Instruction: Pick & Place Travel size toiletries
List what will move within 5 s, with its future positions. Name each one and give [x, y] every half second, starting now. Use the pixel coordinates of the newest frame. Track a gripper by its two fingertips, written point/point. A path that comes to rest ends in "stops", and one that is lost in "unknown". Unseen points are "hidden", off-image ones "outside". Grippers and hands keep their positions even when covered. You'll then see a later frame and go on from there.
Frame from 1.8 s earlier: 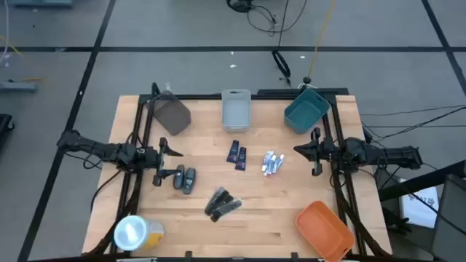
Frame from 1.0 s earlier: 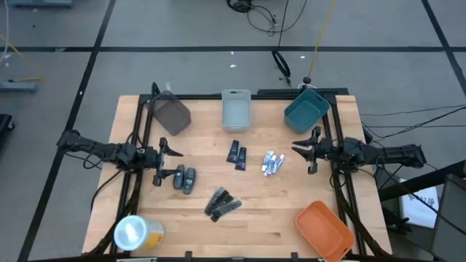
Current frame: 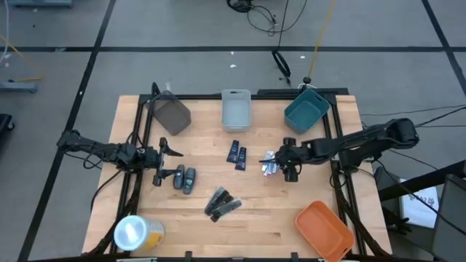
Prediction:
small white toothpaste tube: [277, 164] [276, 165] [275, 166] [274, 165] [275, 158] [278, 151] [283, 154] [292, 179] [307, 211] [317, 223] [321, 227]
robot's right gripper: [279, 168]/[279, 157] [278, 172]/[277, 162] [278, 171]/[277, 165] [277, 169]/[276, 167] [274, 165]/[274, 163] [274, 157]/[274, 155] [276, 150]/[277, 148] [287, 185]/[287, 184] [311, 224]/[311, 223] [323, 230]/[323, 229] [323, 230]/[325, 227]

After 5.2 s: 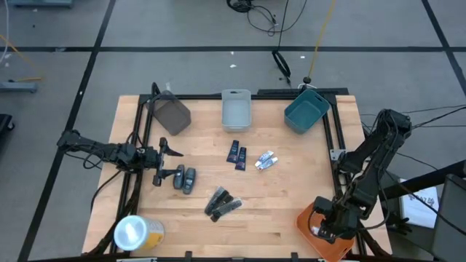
robot's right gripper: [323, 229]/[325, 225] [323, 230]/[325, 225] [299, 235]/[298, 229] [269, 188]/[269, 181] [259, 142]/[262, 135] [257, 145]/[260, 132] [263, 165]/[265, 154] [270, 169]/[271, 158] [266, 173]/[266, 163] stops

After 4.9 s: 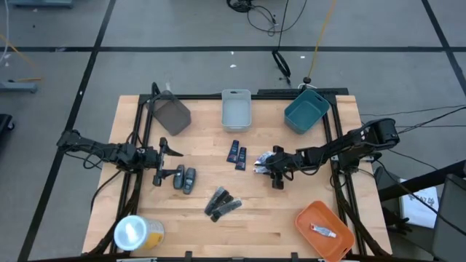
small white toothpaste tube: [265, 168] [265, 167] [264, 167] [264, 167] [263, 167] [266, 172] [277, 186] [289, 202] [302, 221] [310, 230] [314, 226]
robot's right gripper: [265, 171]/[265, 166] [263, 170]/[264, 166] [263, 170]/[264, 166] [263, 170]/[264, 166] [260, 169]/[260, 166] [264, 173]/[264, 170] [278, 188]/[277, 185] [293, 204]/[292, 201] [306, 227]/[305, 224] [312, 236]/[313, 234] [313, 231]/[314, 229]

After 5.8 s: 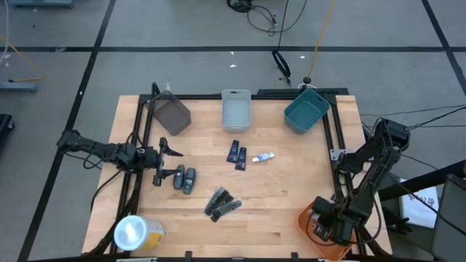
robot's right gripper: [320, 219]/[321, 217] [320, 219]/[321, 216] [316, 223]/[319, 217] [314, 224]/[315, 219] [290, 193]/[290, 186] [275, 157]/[277, 151] [270, 150]/[274, 138] [264, 155]/[266, 144] [261, 161]/[262, 151] stops

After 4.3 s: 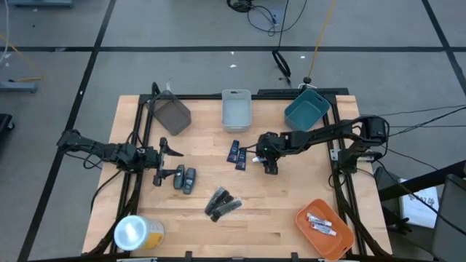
small white toothpaste tube: [264, 157] [264, 157] [264, 157] [264, 157] [264, 158] [264, 158] [263, 156] [264, 155] [268, 156] [279, 155] [289, 164]
robot's right gripper: [262, 163]/[262, 152] [261, 162]/[262, 153] [262, 162]/[262, 153] [262, 162]/[262, 154] [263, 160]/[263, 156] [262, 159]/[262, 158] [261, 157]/[261, 156] [259, 156]/[259, 156] [264, 157]/[264, 156] [274, 157]/[274, 156] [284, 165]/[284, 164]

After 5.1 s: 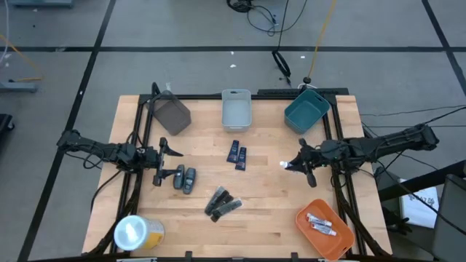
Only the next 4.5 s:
small white toothpaste tube: [291, 166] [301, 187] [309, 199] [312, 211] [315, 222] [318, 226] [316, 230] [314, 235] stops
robot's right gripper: [286, 169]/[285, 168] [295, 191]/[295, 190] [304, 203]/[303, 202] [309, 218]/[309, 217] [315, 226]/[315, 226] [318, 232]/[318, 231] [314, 233]/[314, 232] [313, 234]/[314, 233] [314, 238]/[316, 233] [314, 230]/[314, 224]

